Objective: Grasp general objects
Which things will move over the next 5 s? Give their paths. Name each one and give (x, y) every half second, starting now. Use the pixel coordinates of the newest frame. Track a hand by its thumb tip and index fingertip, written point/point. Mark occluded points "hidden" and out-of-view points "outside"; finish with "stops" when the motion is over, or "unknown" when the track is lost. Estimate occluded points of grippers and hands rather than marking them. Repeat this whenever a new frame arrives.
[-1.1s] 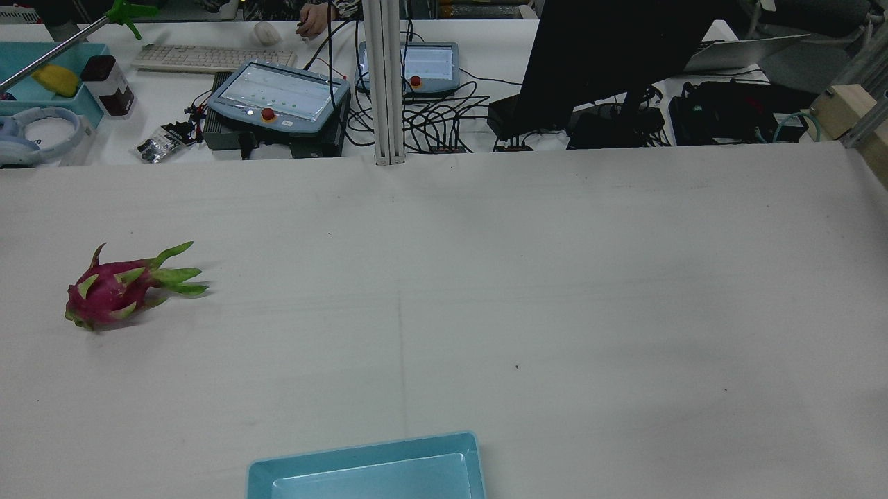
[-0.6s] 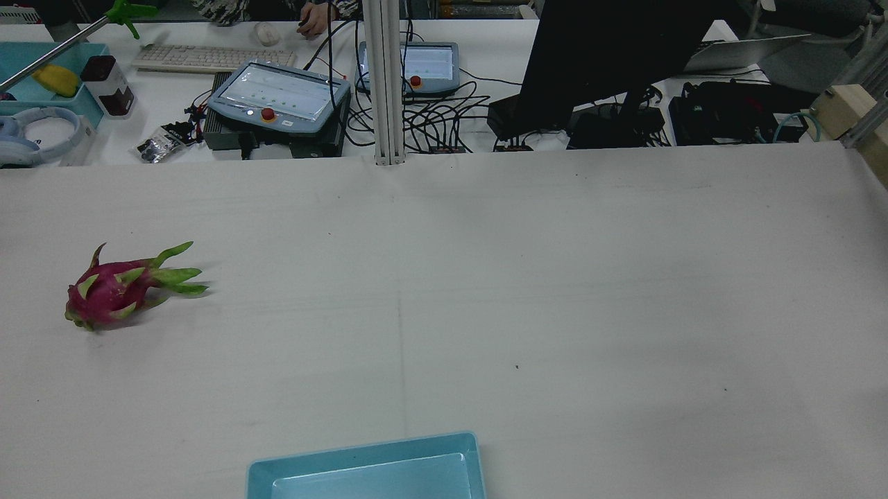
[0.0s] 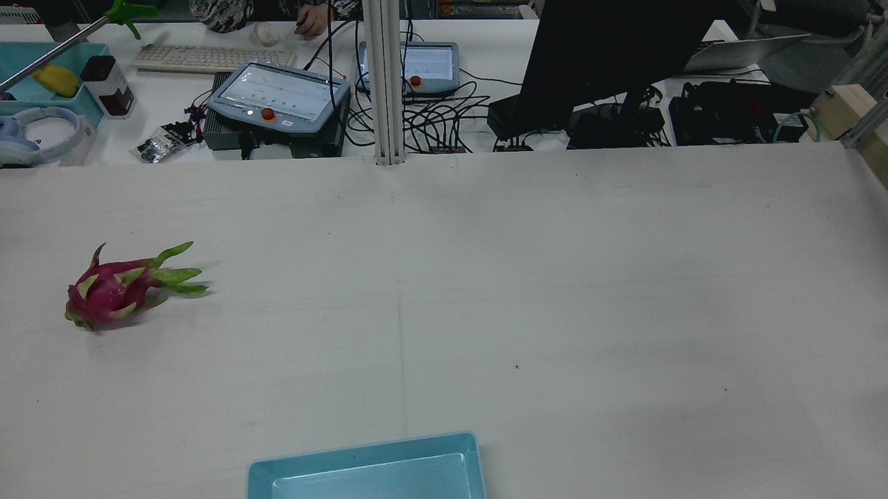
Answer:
pink dragon fruit: (122, 288) (122, 288) (122, 288) (122, 288) (122, 288) (122, 290) (120, 293) (117, 295) (115, 299) (115, 302) (178, 330)
five-fingered robot hand: outside outside outside outside (99, 334)/(152, 251) (93, 344)/(143, 264) (94, 354)/(143, 274) (92, 361)/(139, 278) (89, 365)/(133, 281) (90, 358)/(132, 280) (136, 384)/(201, 308)

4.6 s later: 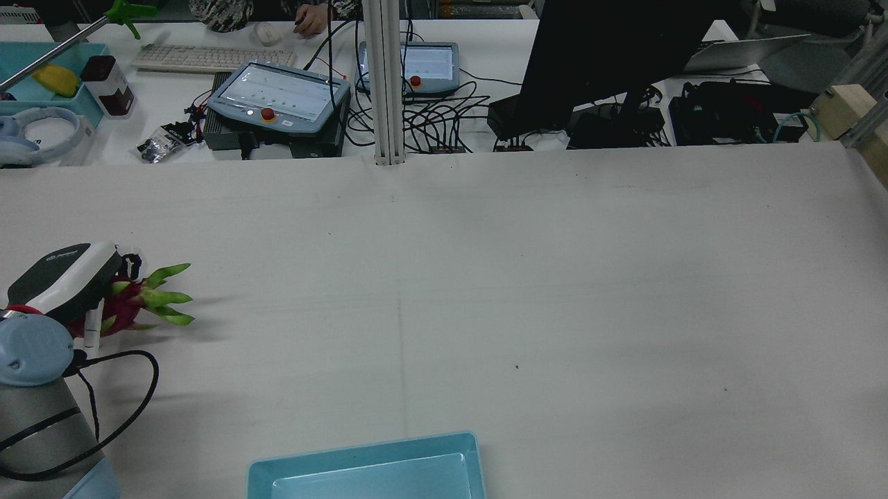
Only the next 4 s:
pink dragon fruit: (115, 302) (192, 335) (268, 369) (328, 404) (364, 442) (399, 480) hidden hidden hidden
five-fingered robot hand: (90, 356)/(132, 280) (145, 390)/(216, 314) (201, 424)/(300, 349) (248, 452)/(362, 387) (283, 471)/(392, 431) (318, 491)/(422, 475) (294, 498)/(400, 459) (203, 407)/(294, 332) (87, 243)/(142, 159)

